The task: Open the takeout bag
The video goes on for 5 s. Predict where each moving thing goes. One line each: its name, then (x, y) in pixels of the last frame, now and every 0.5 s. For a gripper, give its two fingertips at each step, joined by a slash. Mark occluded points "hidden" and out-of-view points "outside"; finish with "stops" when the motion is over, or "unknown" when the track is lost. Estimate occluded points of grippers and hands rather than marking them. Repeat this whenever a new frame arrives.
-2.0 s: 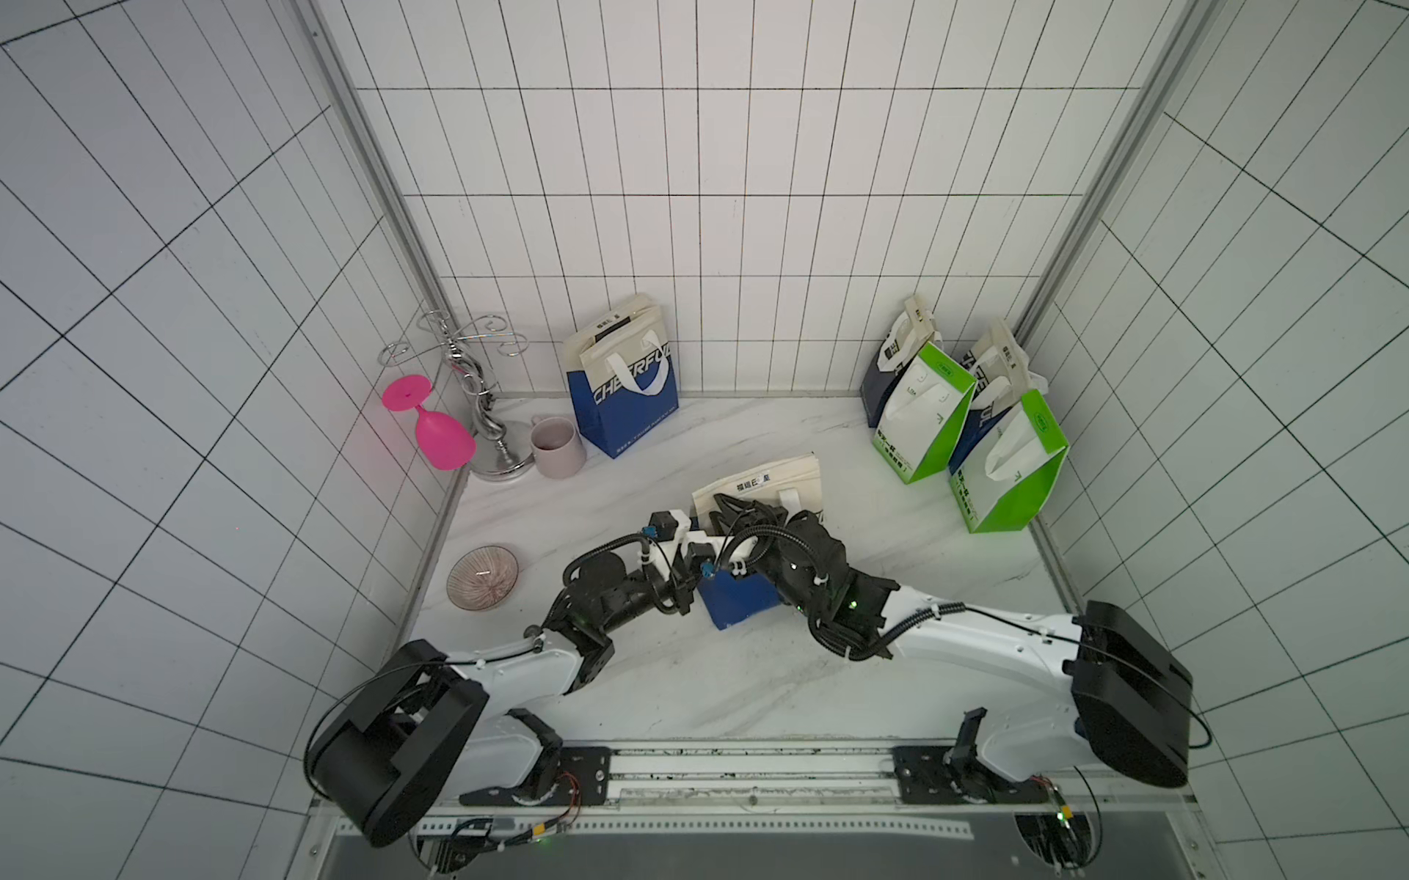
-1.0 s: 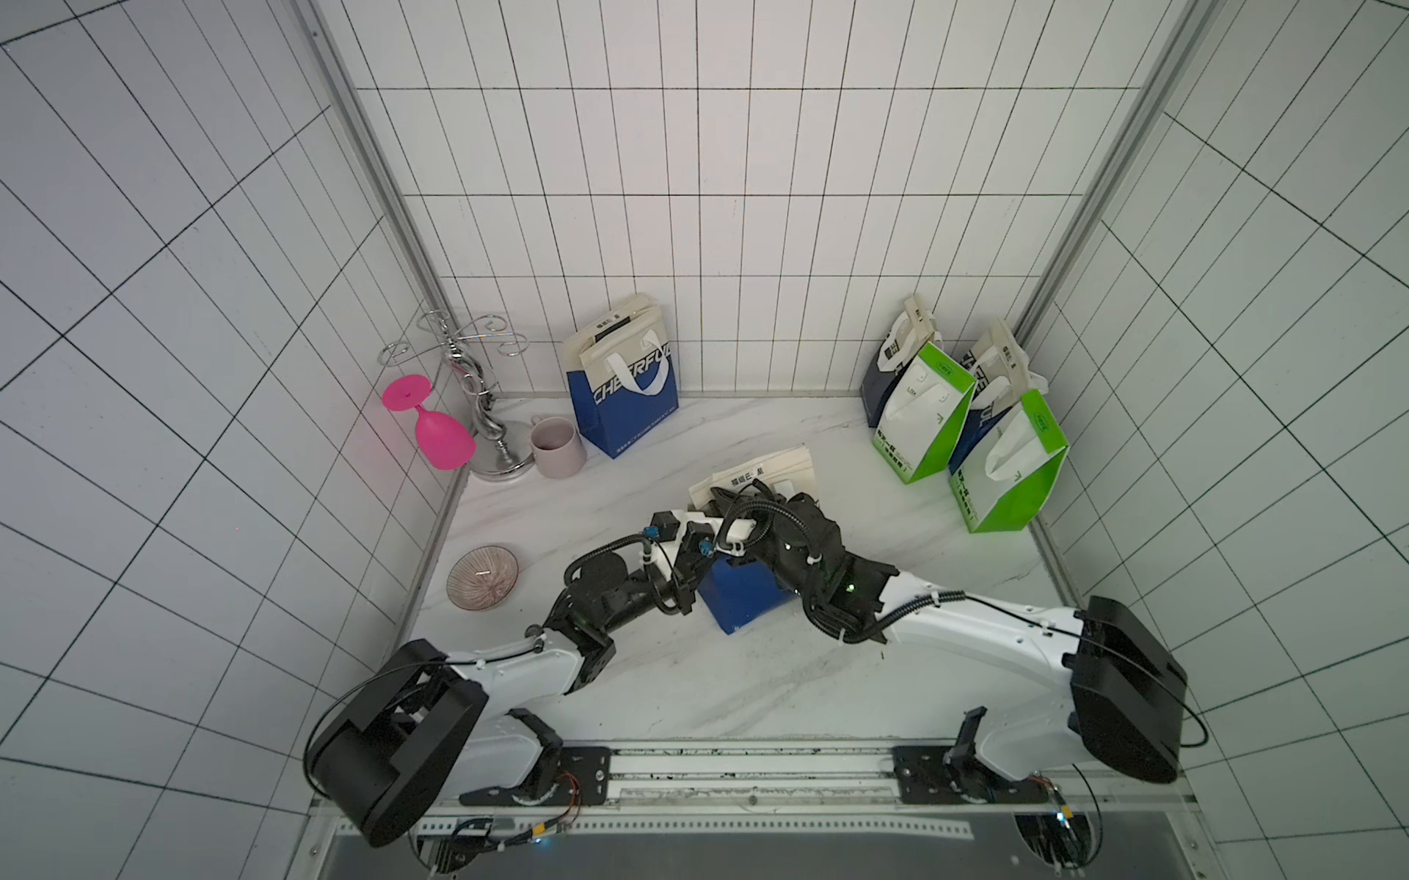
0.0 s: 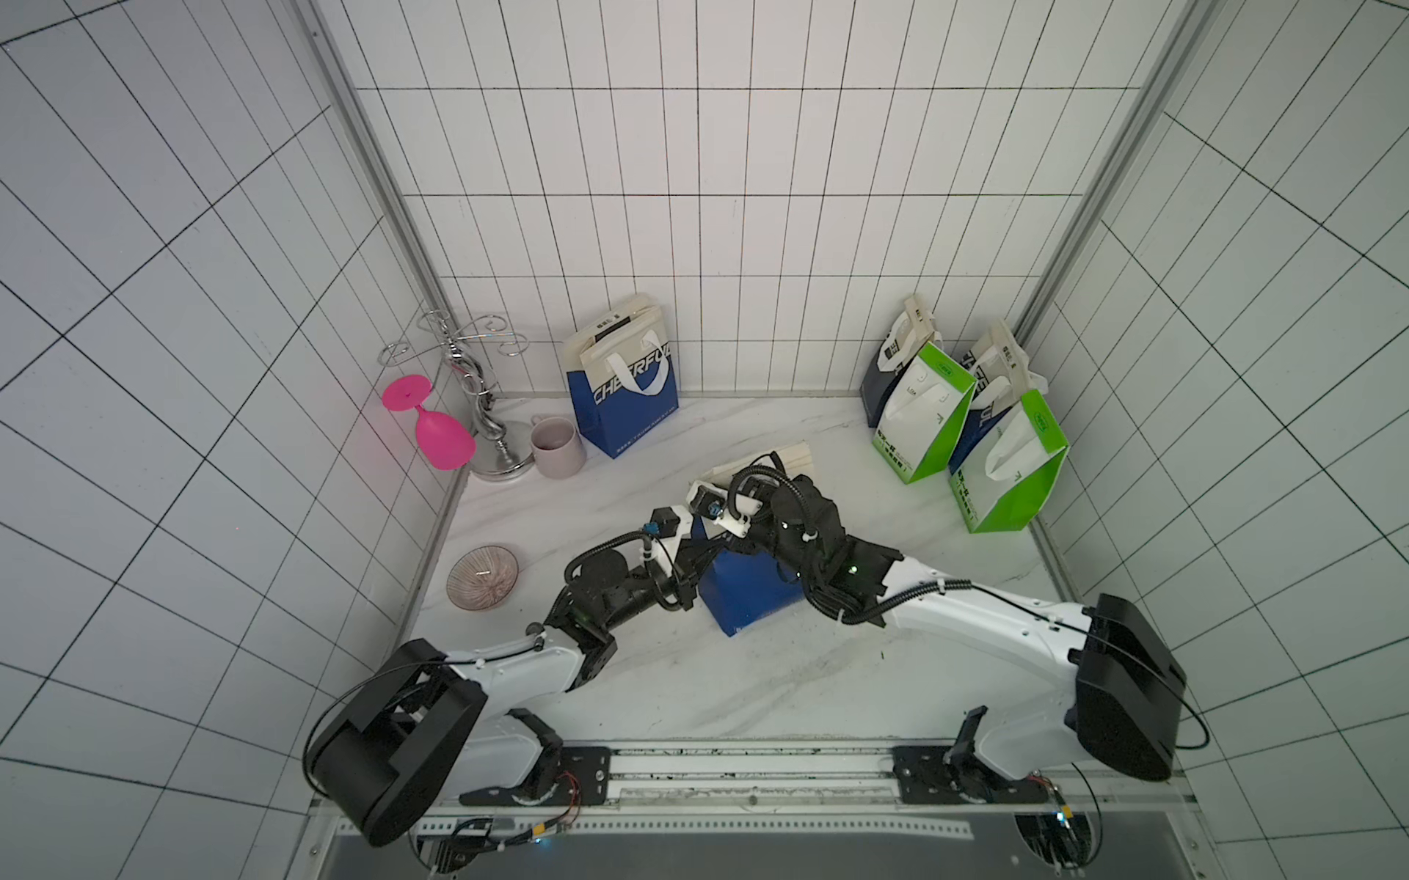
robot's right gripper: (716, 484)/(716, 484) (735, 456)/(735, 456) (746, 446)/(746, 446) (743, 450)/(743, 449) (741, 452)/(741, 452) (733, 463)/(737, 456) (735, 478)/(742, 462) (748, 490)/(756, 474) (757, 486)/(761, 478) (761, 482)/(761, 482) (766, 478)/(766, 478)

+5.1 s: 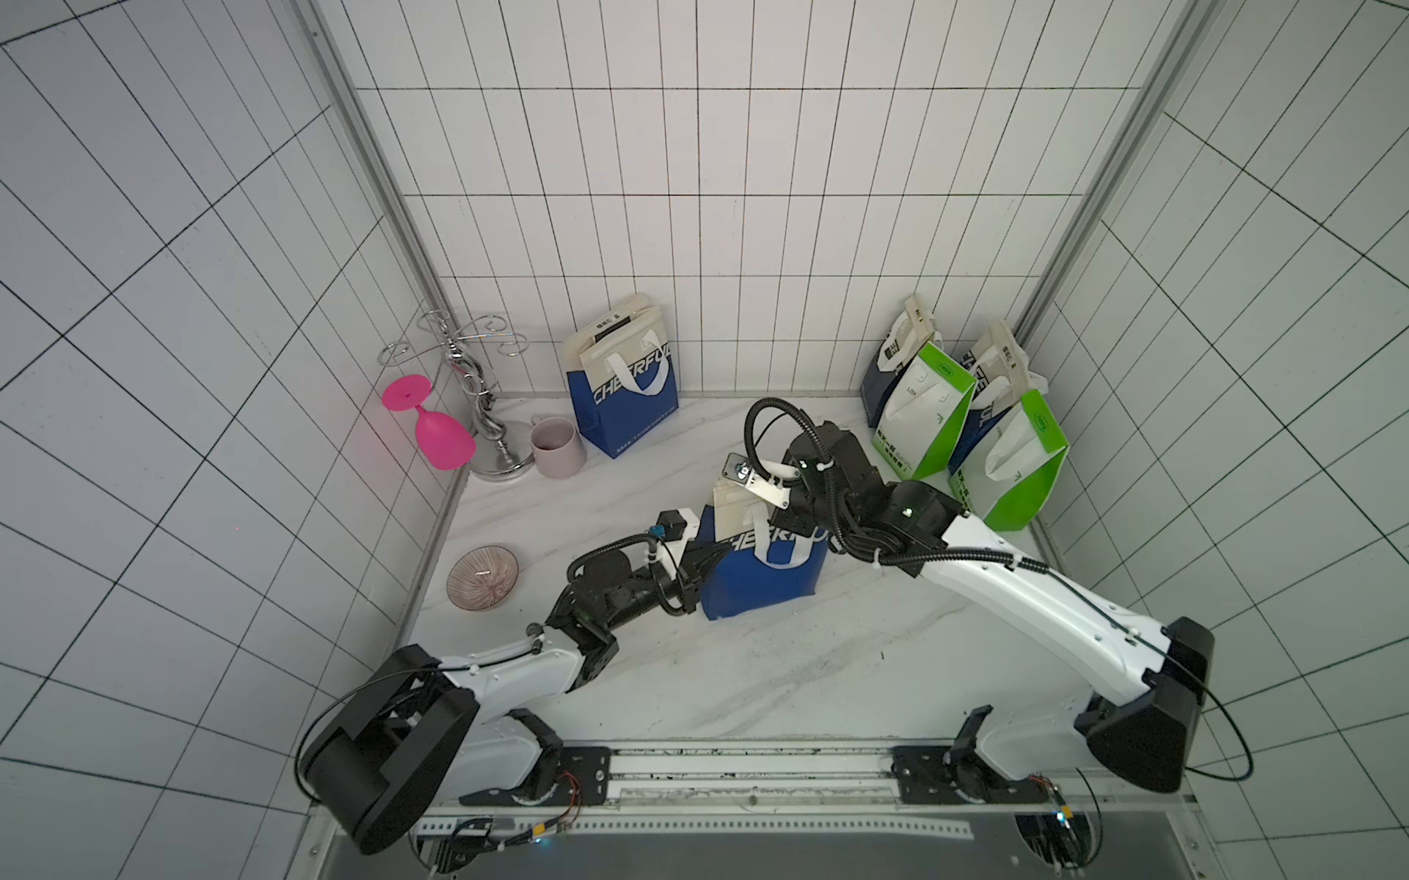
blue and cream takeout bag: (764, 539) (764, 539) (764, 539) (762, 539) (762, 539) (762, 539) (768, 528) (766, 526) (762, 526) (762, 526) (766, 509)
robot's left gripper: (729, 544)/(730, 545) (728, 543)/(729, 544) (728, 544)/(729, 546) (728, 546)/(729, 547) (728, 546)/(729, 547) (727, 545)/(728, 546) (728, 545)/(729, 546) (727, 546)/(728, 547) (719, 538)/(737, 559) (728, 501)/(740, 514) (742, 496)/(743, 497)
robot's right gripper: (768, 476)/(768, 476) (775, 459)/(775, 458) (774, 460)/(774, 460) (767, 478)/(771, 467) (781, 482)/(785, 474) (788, 475)/(788, 475) (802, 440)/(803, 440) (803, 439)/(808, 430) (815, 441)/(823, 432) (885, 502)/(895, 493) (903, 529)/(914, 520)

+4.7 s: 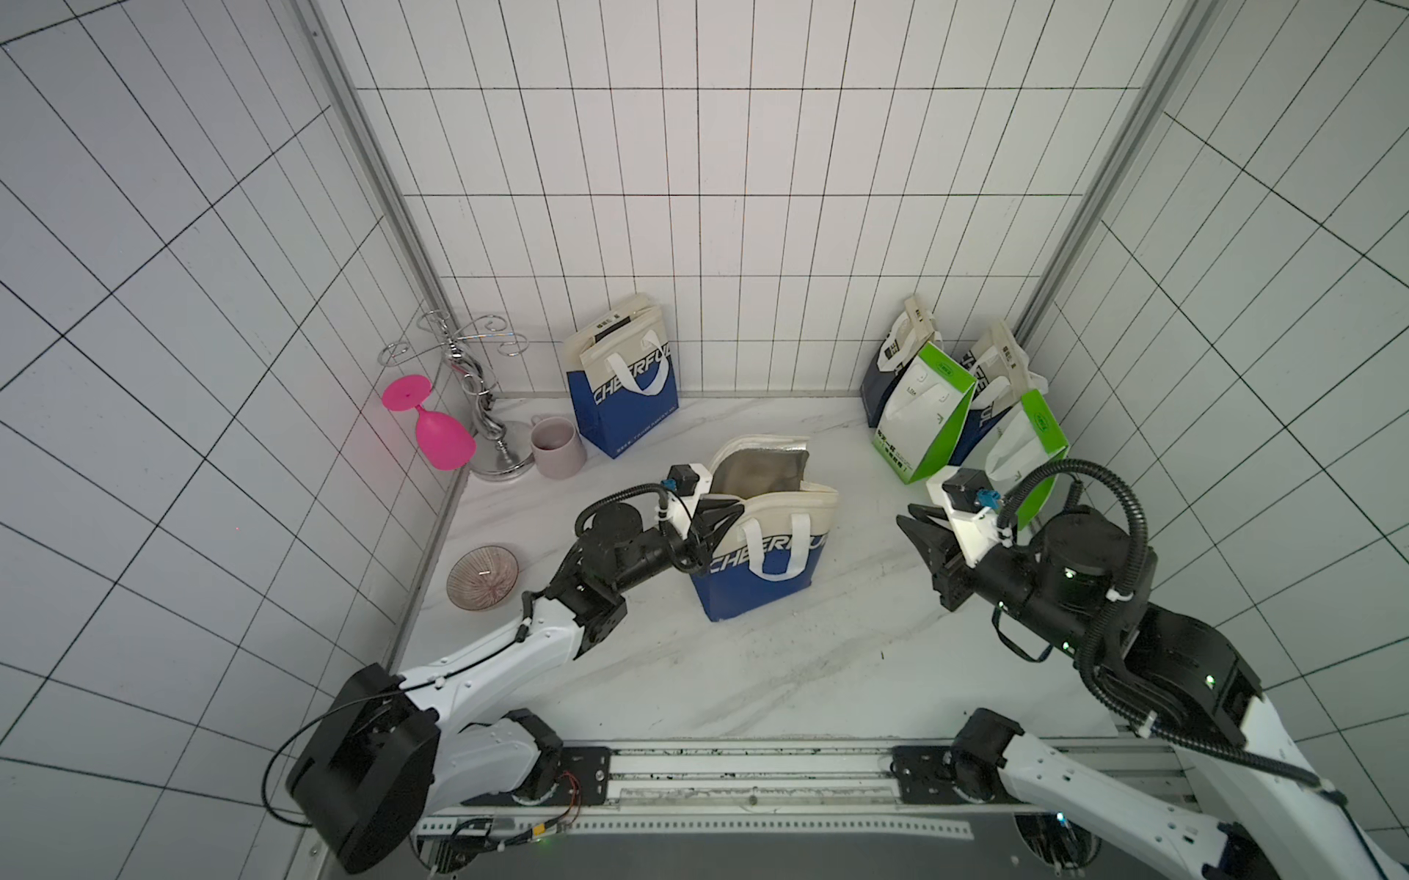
blue and cream takeout bag: (762, 526) (768, 497) (746, 429) (701, 401) (681, 389) stops
green and white takeout bag: (922, 414) (922, 414) (922, 414) (922, 414) (922, 414) (922, 414) (921, 414) (919, 414) (912, 419) (844, 462) (780, 539)
robot's left gripper: (738, 504)/(743, 509) (746, 472)/(748, 473) (722, 399)/(724, 400) (679, 364)/(681, 364) (635, 370)/(682, 377) (611, 483)/(652, 491) (611, 525)/(650, 540) (614, 528)/(652, 545) (615, 529)/(652, 546) (622, 520)/(657, 530) (663, 544)/(695, 561)
robot's right gripper: (895, 517)/(906, 509) (903, 532)/(913, 523) (899, 539)/(909, 531) (887, 544)/(897, 535) (874, 533)/(886, 524) (892, 465)/(918, 465) (926, 420)/(954, 428) (923, 407)/(947, 413) (923, 400)/(923, 400) (862, 435)/(863, 435) (791, 531)/(792, 531)

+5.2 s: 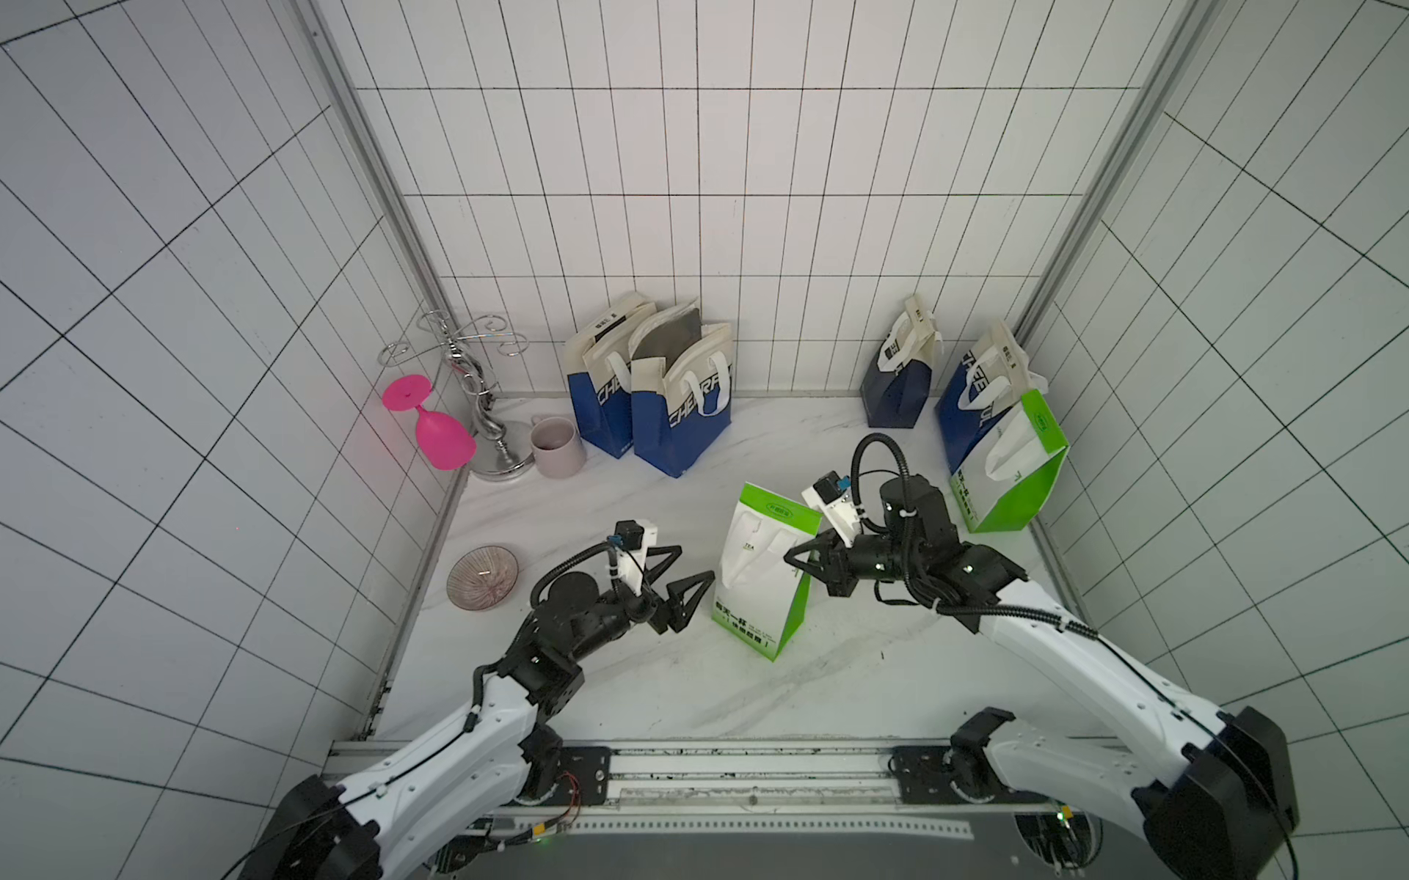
robot's left gripper: (680, 549)/(712, 574) (689, 558)/(718, 591) (727, 566)/(743, 594) (752, 585)/(752, 587) stops
robot's right gripper: (783, 557)/(783, 557) (783, 587)/(788, 580) (830, 593)/(841, 584) (853, 603)/(862, 593) (810, 566)/(820, 544) (757, 574)/(761, 552) (748, 569)/(752, 547) (745, 573)/(749, 549) (743, 562)/(746, 540) (743, 549)/(745, 537) (747, 540)/(747, 540)

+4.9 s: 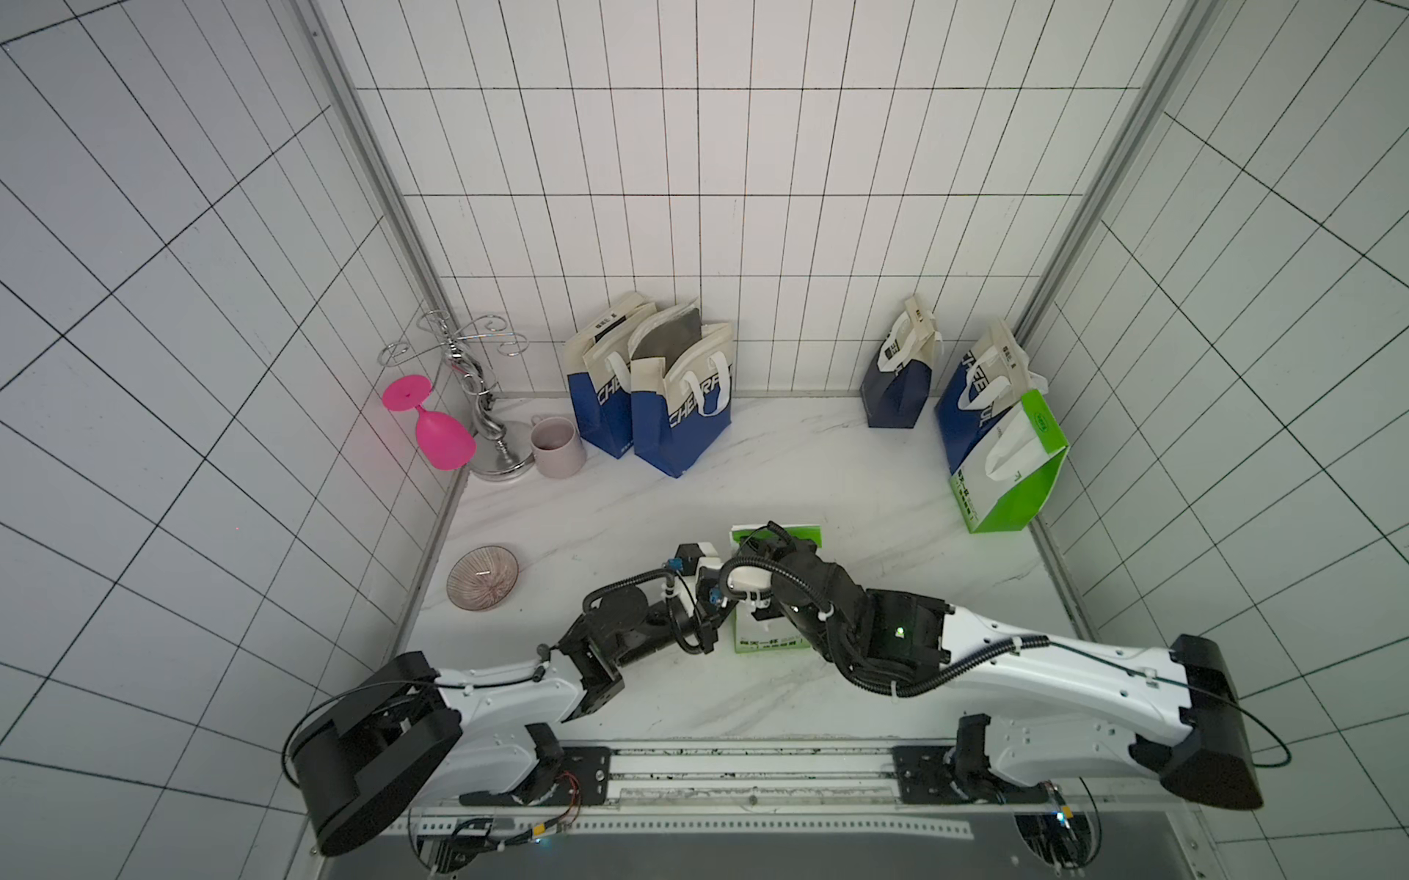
robot's right gripper: (746, 540)/(746, 539) (761, 532)/(761, 532) (777, 521)/(777, 521) (778, 522)/(781, 514) (778, 537)/(784, 523) (781, 540)/(782, 537) (784, 539)/(784, 538) (791, 526)/(791, 525) (792, 521)/(792, 521) (798, 523)/(800, 516) (810, 569)/(818, 542)

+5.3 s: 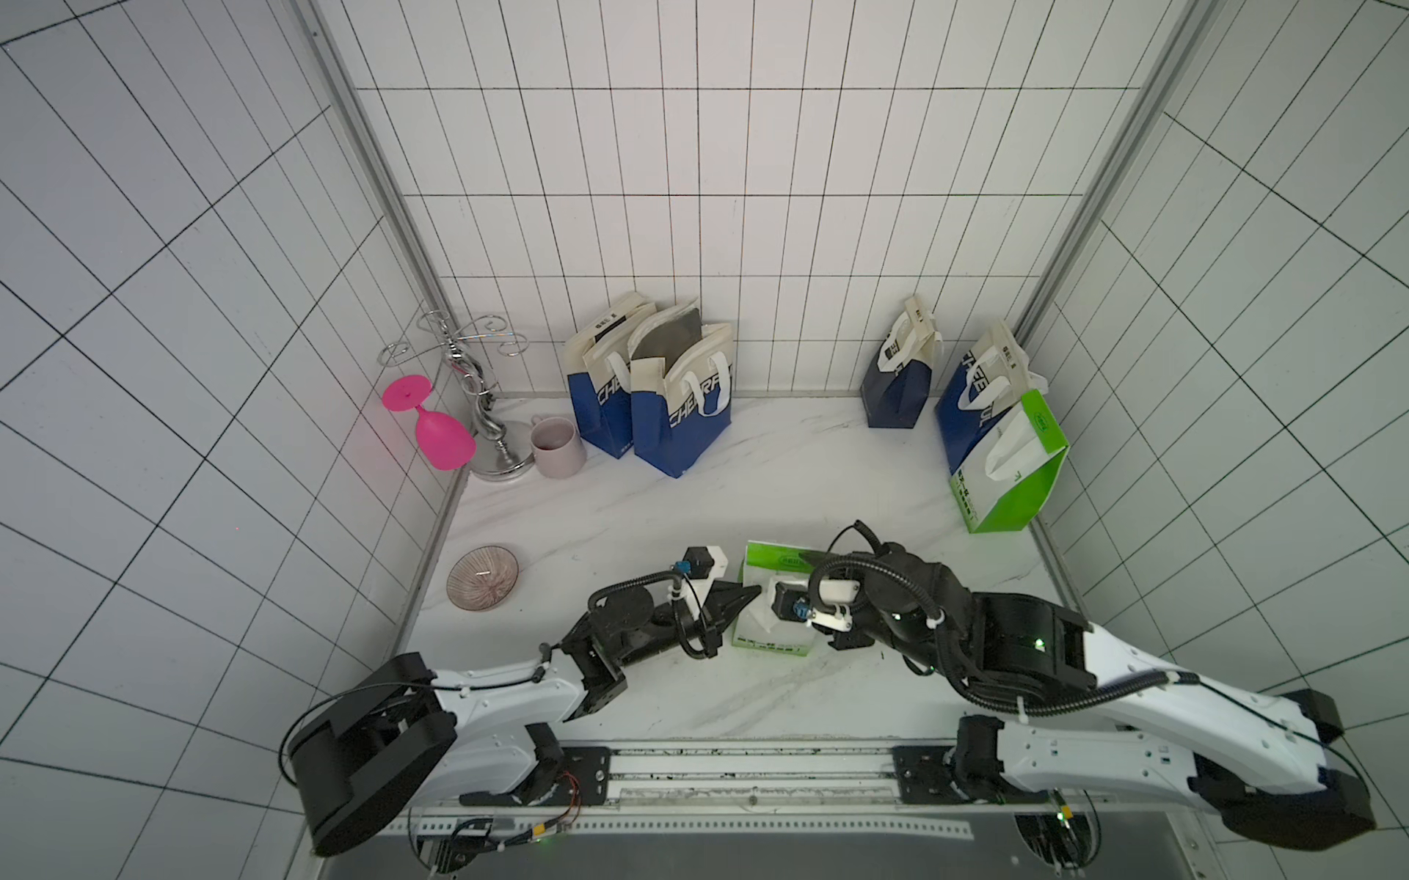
robot's left gripper: (758, 588)/(759, 589) (758, 588)/(759, 589) (758, 588)/(759, 589) (758, 588)/(759, 589) (759, 588)/(760, 589) (760, 587)/(761, 588) (760, 587)/(761, 588) (760, 588)/(761, 589) (757, 586)/(761, 592) (766, 565)/(784, 597) (785, 565)/(786, 566)
robot's right gripper: (797, 586)/(803, 557) (785, 574)/(790, 549) (787, 561)/(789, 544) (790, 547)/(790, 546) (797, 543)/(797, 542) (800, 527)/(800, 527) (801, 525)/(801, 525) (804, 522)/(809, 506) (805, 508)/(811, 492) (876, 512)/(888, 495) (910, 559)/(921, 540)

